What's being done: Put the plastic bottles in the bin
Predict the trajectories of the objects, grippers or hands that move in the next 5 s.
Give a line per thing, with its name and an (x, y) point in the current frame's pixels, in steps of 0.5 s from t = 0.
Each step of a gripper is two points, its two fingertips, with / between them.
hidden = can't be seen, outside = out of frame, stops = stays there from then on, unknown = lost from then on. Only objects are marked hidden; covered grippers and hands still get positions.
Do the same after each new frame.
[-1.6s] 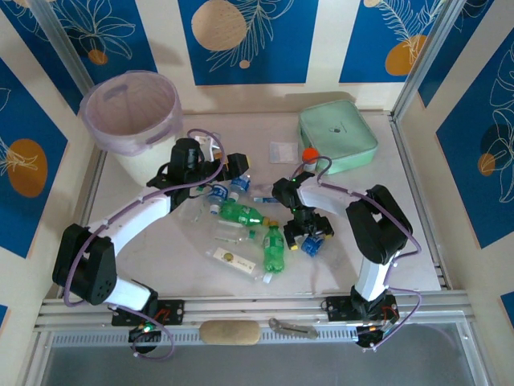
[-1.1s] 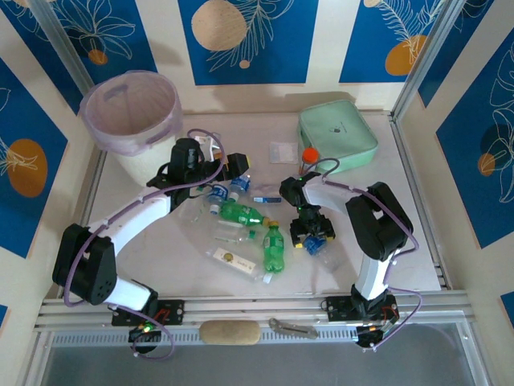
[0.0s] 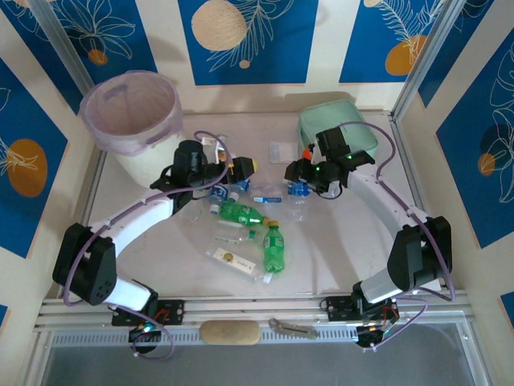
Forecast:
blue-label water bottle: (298, 195) (289, 185) (279, 175) (277, 173) (249, 154) (203, 128) (157, 102) (133, 88) hidden hidden hidden
robot's left gripper: (239, 168)/(256, 165) (266, 188)/(281, 191) (275, 191)/(285, 193) (275, 190)/(284, 192) (246, 174)/(258, 175) (186, 111)/(202, 113) (123, 101)/(141, 100) (126, 110)/(142, 107) (126, 116)/(148, 112) (125, 109)/(154, 103) (170, 136)/(196, 134)
robot's right gripper: (288, 179)/(303, 185) (275, 156)/(286, 165) (272, 157)/(282, 166) (274, 155)/(287, 167) (296, 146)/(310, 160) (282, 159)/(299, 173) (279, 163)/(299, 176) (281, 163)/(301, 175) (283, 162)/(303, 174) (280, 164)/(301, 175) (268, 182)/(290, 192)

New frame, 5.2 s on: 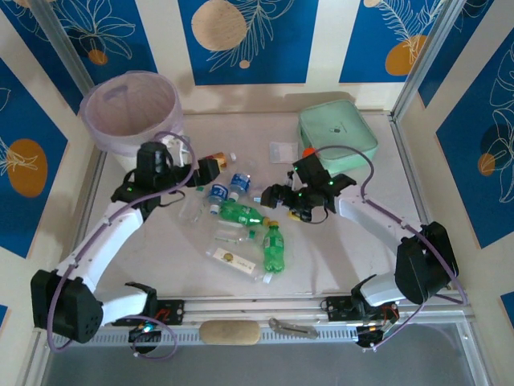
green soda bottle: (274, 249) (274, 249) (274, 249) (275, 249) (283, 235) (293, 205) (297, 191) (295, 190) (291, 186) (264, 159) (200, 100)
robot's left gripper: (195, 167)/(217, 164) (220, 178)/(240, 174) (221, 179)/(241, 175) (222, 179)/(241, 175) (223, 181)/(243, 177) (261, 196)/(279, 197) (281, 198)/(295, 201) (288, 202)/(297, 203) (287, 201)/(295, 202) (260, 171)/(271, 173) (190, 114)/(206, 116)
robot's right gripper: (265, 205)/(289, 214) (269, 235)/(294, 241) (265, 241)/(288, 247) (267, 244)/(284, 248) (274, 232)/(289, 236) (295, 187)/(306, 196) (290, 180)/(300, 189) (289, 180)/(298, 188) (294, 172)/(309, 185) (305, 166)/(321, 183) (294, 172)/(311, 188)

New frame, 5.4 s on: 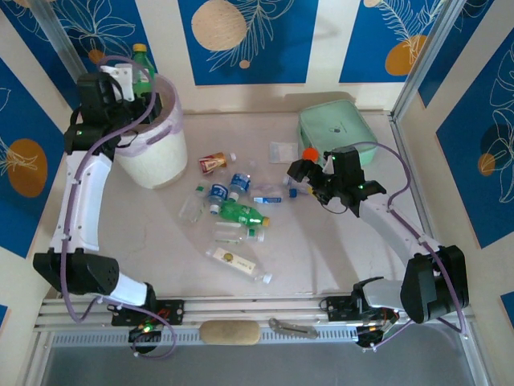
green soda bottle: (144, 80) (133, 98) hidden hidden hidden hidden hidden hidden hidden hidden hidden
clear bottle with green neck label: (194, 203) (194, 203) (194, 203) (194, 203) (194, 203) (194, 203) (194, 203) (194, 203) (195, 203) (195, 201) (198, 166)
robot's left gripper: (137, 99)/(155, 98) (128, 117)/(144, 114) (122, 119)/(151, 112) (135, 117)/(165, 113) (174, 174)/(200, 172) (178, 201)/(202, 196) (180, 207)/(203, 203) (182, 210)/(204, 208) (186, 208)/(202, 209) (187, 207)/(201, 208) (194, 175)/(208, 175)
robot's right gripper: (290, 173)/(309, 188) (291, 172)/(310, 187) (292, 173)/(310, 188) (287, 173)/(306, 188) (279, 171)/(298, 186) (276, 173)/(296, 187) stops

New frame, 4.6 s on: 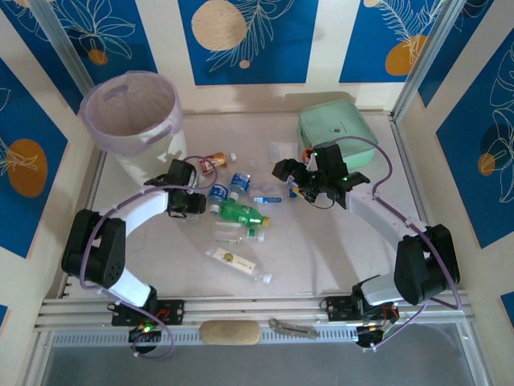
clear bottle with green neck label: (194, 200) (199, 157) (182, 121) (133, 98) (131, 106) (130, 127) (128, 131) stops
robot's left gripper: (187, 205)/(201, 206) (196, 167)/(210, 168) (173, 114)/(189, 115) (124, 106)/(140, 103) (126, 110)/(141, 106) (123, 112)/(149, 103) (140, 106)/(168, 102) (192, 155)/(215, 153) (195, 173)/(215, 166) (185, 175)/(207, 167) (178, 177)/(200, 167)
robot's right gripper: (275, 174)/(294, 188) (275, 174)/(294, 188) (278, 176)/(297, 190) (283, 173)/(301, 187) (286, 172)/(305, 187) (287, 174)/(306, 189) (282, 177)/(302, 191) (261, 195)/(283, 198) (230, 254)/(248, 237) (236, 275)/(250, 251) (240, 273)/(249, 254)

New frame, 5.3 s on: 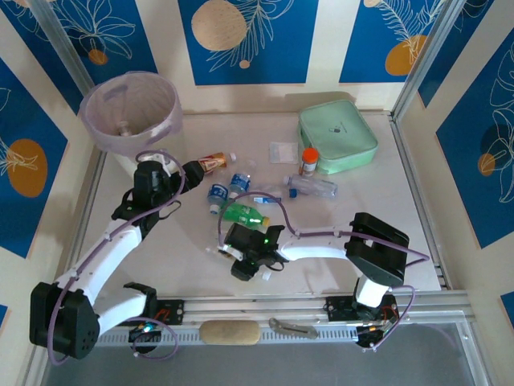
clear bottle with cream label: (237, 259) (230, 224) (238, 181) (237, 175) (236, 172) (222, 179) (186, 120) (133, 86) (135, 87) (144, 105) (143, 122)
robot's left gripper: (175, 177)/(197, 166) (179, 171)/(200, 159) (197, 160)/(214, 151) (226, 160)/(240, 154) (234, 158)/(241, 155) (217, 166)/(228, 163) (181, 106)/(197, 107) (108, 69)/(129, 69) (121, 72)/(139, 72) (137, 97)/(157, 98) (132, 89)/(163, 85)
robot's right gripper: (240, 270)/(246, 256) (229, 231)/(239, 219) (236, 188)/(249, 181) (233, 181)/(246, 174) (233, 182)/(246, 175) (253, 176)/(274, 169) (280, 174)/(302, 178) (280, 173)/(302, 177) (284, 174)/(305, 178) (286, 177)/(308, 181) (292, 183)/(314, 188)

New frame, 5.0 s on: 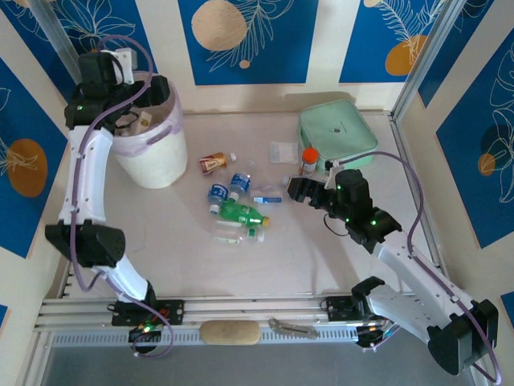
clear bluish unlabelled bottle: (312, 187) (312, 187) (312, 187) (310, 188) (307, 190) (303, 187) (298, 182) (287, 176) (257, 171) (244, 175) (239, 175)
robot's left gripper: (132, 89)/(162, 85) (192, 149)/(213, 144) (223, 184)/(240, 180) (228, 183)/(245, 178) (233, 179)/(250, 174) (237, 180)/(253, 174) (237, 179)/(253, 174) (238, 176)/(253, 170) (240, 171)/(255, 167) (241, 171)/(254, 167) (243, 168)/(251, 166)
robot's right gripper: (292, 183)/(314, 187) (289, 188)/(315, 192) (299, 181)/(325, 180) (301, 183)/(325, 178) (296, 190)/(319, 183) (294, 203)/(314, 197) (298, 202)/(310, 198) (285, 189)/(297, 185) (254, 186)/(264, 182) (243, 191)/(252, 187) (239, 192)/(254, 186)

